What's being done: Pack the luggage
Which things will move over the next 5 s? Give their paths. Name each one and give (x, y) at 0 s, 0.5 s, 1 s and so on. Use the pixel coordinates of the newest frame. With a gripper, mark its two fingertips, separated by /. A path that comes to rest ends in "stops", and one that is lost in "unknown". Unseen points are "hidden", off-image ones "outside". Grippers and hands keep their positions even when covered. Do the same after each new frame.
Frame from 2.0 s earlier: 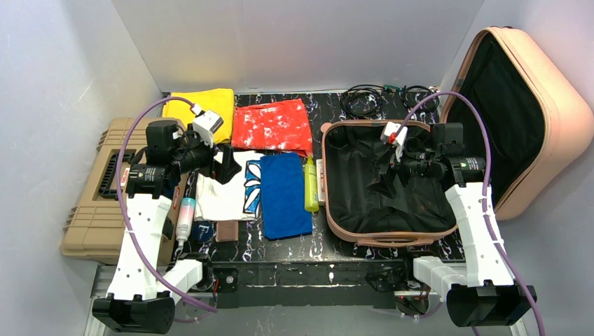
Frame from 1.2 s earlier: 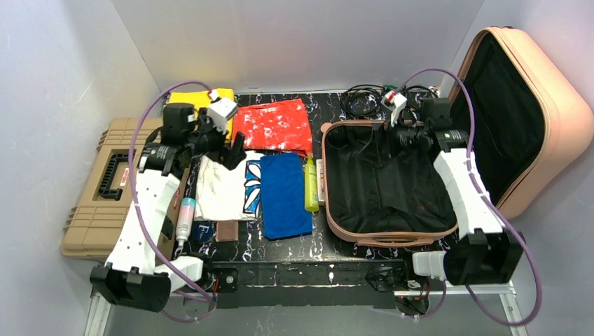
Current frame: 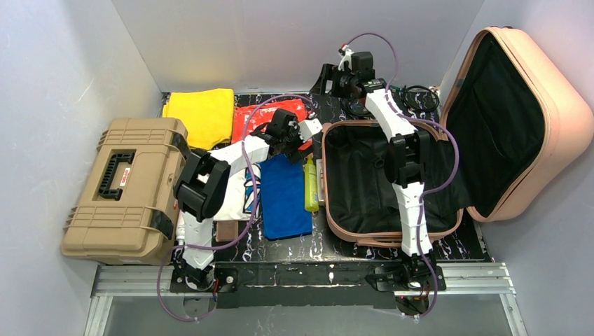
red and white patterned cloth: (273, 126) (273, 126) (272, 125) (270, 124) (264, 122) (260, 124) (259, 125) stops
robot's left gripper: (289, 135)/(301, 156) (293, 137)/(303, 156) (301, 145)/(303, 149) (298, 143)/(299, 144) (284, 133)/(285, 134) (277, 132)/(278, 133) (272, 127)/(273, 127) (271, 137)/(272, 137) (270, 133)/(271, 134) (271, 139)/(272, 139) (268, 143)/(276, 146)
robot's right gripper: (312, 91)/(329, 94) (309, 102)/(326, 105) (309, 106)/(325, 108) (303, 104)/(318, 108) (293, 107)/(307, 114) (284, 116)/(298, 127) (284, 116)/(297, 128) (276, 118)/(288, 130) (278, 127)/(290, 138) (271, 125)/(282, 137) (272, 127)/(276, 133)

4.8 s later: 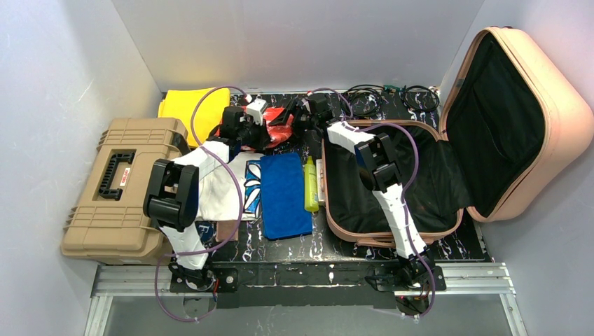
red and white patterned cloth: (259, 127) (262, 130) (264, 131) (275, 132) (297, 139) (324, 145) (342, 153) (360, 162) (374, 168) (378, 169) (381, 171)
robot's left gripper: (271, 140)/(272, 140) (259, 137)/(280, 145) (234, 126)/(259, 136) (204, 132)/(232, 140) (189, 144)/(218, 150) (184, 146)/(213, 151) (184, 146)/(213, 151) (186, 150)/(215, 155) stops
robot's right gripper: (270, 125)/(279, 137) (274, 130)/(275, 131) (279, 130)/(280, 131) (285, 120)/(286, 121) (305, 124)/(306, 124) (333, 135)/(335, 135) (365, 151)/(367, 151) (387, 164)/(389, 164) (397, 168)/(398, 168) (402, 171)/(404, 171) (410, 159)/(433, 156)

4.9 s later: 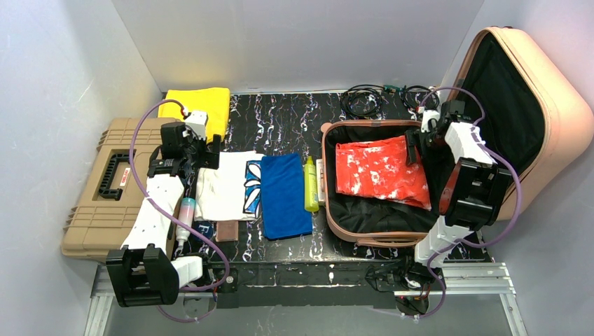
folded yellow cloth: (194, 116) (194, 116) (194, 116) (194, 116) (194, 116) (194, 116) (194, 116) (194, 116) (194, 116) (196, 116) (215, 119)
robot's left gripper: (188, 152)/(217, 156) (190, 152)/(218, 156) (190, 152)/(218, 156) (191, 155)/(219, 159) (191, 151)/(218, 156) (200, 132)/(227, 139) (215, 124)/(237, 136) (213, 124)/(233, 135) (216, 129)/(222, 132) (221, 130)/(222, 131) (245, 134)/(246, 134)
robot's right gripper: (408, 164)/(430, 162) (423, 139)/(423, 139) (413, 150)/(413, 150) (414, 155)/(414, 155) (419, 157)/(419, 157) (412, 188)/(415, 187) (402, 155)/(415, 151) (363, 122)/(375, 117) (319, 113)/(331, 108) (299, 107)/(312, 107) (285, 113)/(296, 120)

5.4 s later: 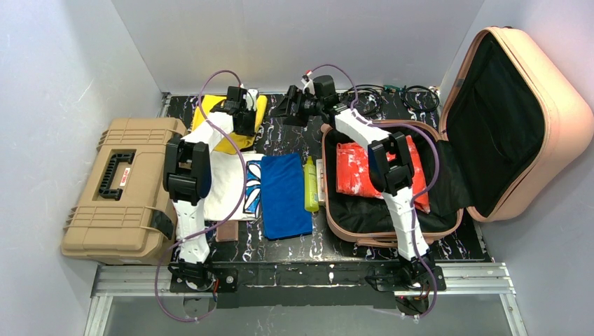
folded yellow cloth: (228, 122) (239, 124) (246, 128) (249, 130) (249, 131) (248, 131) (247, 129) (246, 129) (269, 137) (292, 145) (315, 153)
robot's left gripper: (253, 134)/(254, 134) (263, 134)/(264, 134) (267, 138)/(268, 138) (272, 141)/(274, 141) (274, 137)/(287, 136) (246, 126)/(262, 124) (215, 130)/(233, 126) (190, 137)/(211, 132) (177, 145)/(198, 138) (169, 151)/(191, 143) (168, 152)/(191, 144)
robot's right gripper: (272, 114)/(284, 122) (266, 122)/(278, 130) (267, 129)/(279, 139) (266, 128)/(277, 138) (265, 128)/(274, 137) (265, 126)/(272, 135) (265, 125)/(270, 132) (267, 131)/(268, 131) (272, 130)/(273, 131) (291, 127)/(293, 128) (328, 140)/(330, 140)

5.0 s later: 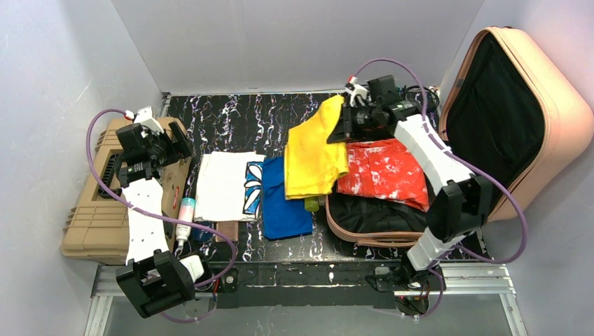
folded yellow cloth: (316, 153) (341, 154) (369, 161) (376, 167) (382, 172) stops
robot's left gripper: (168, 152)/(191, 144) (169, 152)/(191, 143) (169, 152)/(191, 144) (170, 152)/(192, 143) (170, 152)/(192, 143) (170, 151)/(192, 143) (168, 147)/(191, 142) (187, 150)/(212, 153) (210, 160)/(233, 169) (196, 138)/(224, 148) (151, 139)/(183, 140)
robot's right gripper: (329, 140)/(331, 140) (364, 145)/(365, 145) (396, 155)/(398, 155) (408, 160)/(410, 160) (410, 167)/(424, 165) (431, 142)/(440, 139) (411, 143)/(411, 143) (395, 129)/(409, 126) (317, 132)/(327, 124) (264, 164)/(272, 158) (253, 192)/(263, 190)

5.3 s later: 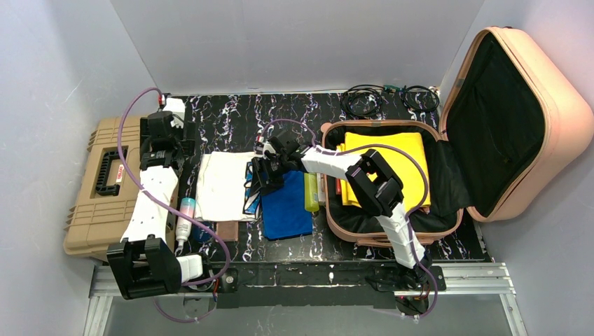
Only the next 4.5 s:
white cloth with blue flower print: (229, 187) (226, 184) (223, 181) (222, 180) (222, 180) (222, 180) (222, 180) (222, 179) (226, 173) (235, 162)
robot's left gripper: (149, 142)/(180, 144) (156, 145)/(187, 148) (184, 155)/(210, 161) (209, 165)/(221, 168) (221, 177)/(222, 177) (222, 176)/(223, 176) (223, 174)/(224, 174) (219, 174)/(224, 175) (217, 160)/(237, 166) (245, 165)/(258, 182)
robot's right gripper: (249, 195)/(261, 195) (245, 192)/(257, 192) (244, 169)/(257, 168) (243, 163)/(255, 163) (239, 167)/(250, 170) (238, 169)/(248, 175) (237, 169)/(245, 175) (240, 173)/(240, 173) (252, 161)/(252, 161) (259, 152)/(259, 152)

